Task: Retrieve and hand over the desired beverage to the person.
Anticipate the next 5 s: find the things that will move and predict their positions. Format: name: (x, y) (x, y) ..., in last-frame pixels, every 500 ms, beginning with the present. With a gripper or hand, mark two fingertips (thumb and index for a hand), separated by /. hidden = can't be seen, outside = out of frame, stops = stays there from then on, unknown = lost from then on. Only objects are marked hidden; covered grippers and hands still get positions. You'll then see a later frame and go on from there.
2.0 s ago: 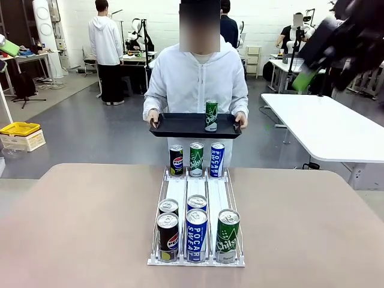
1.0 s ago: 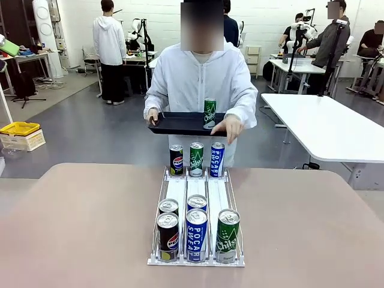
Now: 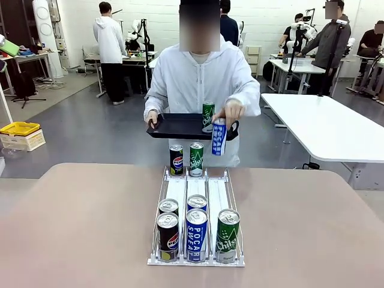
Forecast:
black serving tray: (192, 127) (192, 127) (193, 127) (193, 127) (192, 127) (191, 128) (192, 129) (193, 129) (195, 128) (200, 127) (202, 124)
green Chilsung can: (208, 117) (208, 117) (209, 117) (209, 117) (209, 118) (208, 119) (208, 120) (209, 121) (211, 120) (215, 118) (217, 115)
blue Pocari Sweat can: (219, 137) (220, 125) (221, 113) (220, 121) (217, 150) (216, 160) stops
left gripper: (3, 68)/(17, 52) (3, 68)/(17, 52) (3, 68)/(17, 52) (3, 68)/(17, 52) (3, 68)/(17, 52) (3, 68)/(17, 52) (3, 68)/(17, 52) (24, 76)/(39, 65) (79, 108)/(104, 107) (139, 160)/(182, 162) (142, 165)/(186, 167)
hand on the right: (213, 121)/(229, 128) (214, 107)/(230, 114) (216, 93)/(232, 100) (215, 101)/(230, 109) (212, 133)/(226, 142) (219, 136)/(233, 145) (231, 126)/(242, 135) (233, 127)/(238, 133) (235, 126)/(240, 132) (241, 124)/(245, 130) (244, 122)/(247, 127)

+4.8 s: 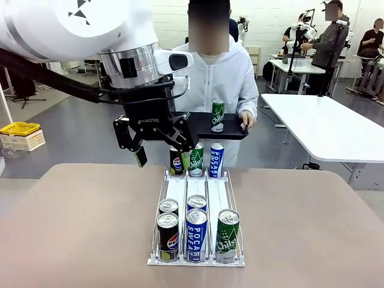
left gripper: (142, 166)/(187, 169) (142, 163)/(186, 166) (148, 176)/(193, 180) (160, 200)/(205, 211) (167, 206)/(209, 210) (174, 216)/(214, 216) (178, 224)/(218, 225) (179, 222)/(219, 224) (178, 218)/(217, 221) (177, 218)/(215, 221) (176, 220)/(213, 223)
hand on the right: (245, 124)/(248, 128) (242, 120)/(246, 125) (237, 116)/(240, 124) (236, 112)/(241, 123) stops

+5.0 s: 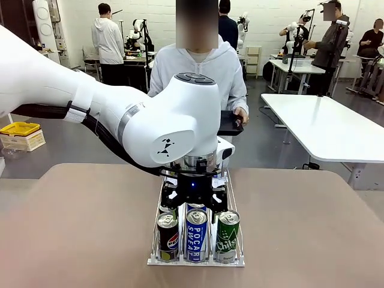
black serving tray: (197, 123) (197, 123) (198, 123) (199, 123) (201, 121) (204, 119) (205, 118) (201, 120) (200, 135) (198, 142) (197, 143)
green Chilsung can: hidden hidden hidden hidden hidden hidden (222, 107) (220, 108) (222, 122) (221, 129) (220, 131)
blue Pocari Sweat can: (196, 236) (196, 234) (195, 232) (194, 224) (192, 189) (190, 154) (189, 125) (189, 125) (189, 126) (188, 126) (185, 124)
blue Pocari Sweat can: (197, 220) (197, 220) (196, 220) (196, 221) (196, 226) (197, 232) (197, 236) stops
left gripper: (176, 220)/(213, 223) (178, 218)/(211, 221) (180, 215)/(208, 218) (181, 206)/(206, 209) (178, 169)/(205, 171) (175, 133)/(204, 133) (172, 104)/(203, 103) (173, 104)/(203, 104) (172, 104)/(203, 104) (172, 105)/(202, 104) (170, 104)/(197, 104)
hand on the left: outside outside outside outside outside outside (166, 105)/(162, 116) (159, 105)/(153, 118) (151, 118)/(145, 134) (147, 125)/(140, 142) (145, 126)/(138, 144)
hand on the right: (235, 113)/(239, 124) (236, 113)/(240, 124) (237, 113)/(241, 124) (238, 112)/(242, 123) (242, 110)/(245, 122) (246, 108)/(247, 121) (248, 106)/(249, 119) (245, 106)/(250, 121) (247, 123)/(255, 137) (247, 130)/(256, 144) (245, 131)/(255, 145)

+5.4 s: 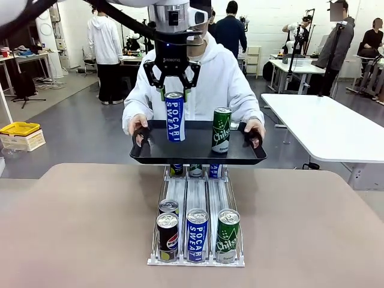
black serving tray: (198, 143) (199, 144) (199, 144) (199, 146) (199, 145) (198, 141) (200, 125) (216, 116) (248, 113) (275, 109) (288, 107)
green Chilsung can: (221, 130) (223, 130) (223, 130) (221, 133) (222, 131) (221, 128) (220, 113) (236, 101) (266, 98) (288, 94) (295, 92)
blue Pocari Sweat can: (175, 117) (164, 114) (165, 120) (165, 129) (166, 128) (165, 124) (169, 110) (189, 102) (230, 102) (271, 101) (293, 100)
left gripper: (163, 101)/(185, 101) (153, 100)/(174, 100) (154, 105)/(174, 105) (154, 114)/(175, 115) (154, 113)/(176, 115) (149, 110)/(181, 112) (148, 91)/(181, 92) (137, 62)/(172, 61) (116, 102)/(146, 102) (112, 111)/(140, 111) (111, 109)/(139, 109)
hand on the left: (146, 126)/(139, 143) (146, 125)/(140, 142) (146, 125)/(140, 142) (147, 128)/(141, 145) (148, 126)/(142, 143) (148, 123)/(142, 140) (150, 111)/(146, 125) (166, 103)/(164, 115) (206, 103)/(206, 116) (252, 105)/(254, 117) (285, 111)/(285, 119)
hand on the right: (246, 131)/(256, 145) (248, 132)/(257, 146) (248, 133)/(257, 147) (247, 134)/(256, 148) (247, 134)/(257, 148) (246, 130)/(255, 144) (244, 113)/(251, 127) (248, 101)/(258, 114) (272, 101)/(278, 108) (272, 93)/(282, 97) (276, 92)/(283, 95)

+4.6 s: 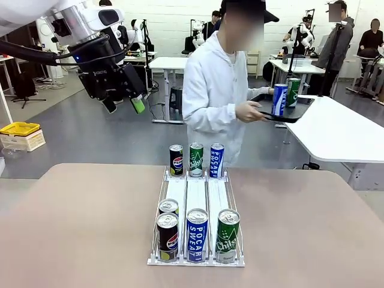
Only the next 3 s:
black serving tray: (280, 108) (290, 106) (305, 112) (322, 123) (333, 130) stops
green Chilsung can: (292, 93) (295, 92) (306, 98) (323, 109) (334, 116) stops
blue Pocari Sweat can: (279, 100) (297, 100) (316, 107) (335, 120) (348, 128) stops
left gripper: (112, 112)/(140, 112) (110, 108)/(139, 108) (82, 104)/(106, 102) (34, 99)/(54, 95) (15, 100)/(31, 94) stops
hand on the left: (261, 106)/(264, 118) (291, 112)/(290, 119) (316, 123)/(315, 128) (338, 136)/(339, 141) (351, 143)/(354, 149) stops
hand on the right: (271, 91)/(282, 94) (277, 92)/(284, 95) (289, 98)/(294, 102) (306, 108)/(309, 112) (315, 114)/(317, 119) stops

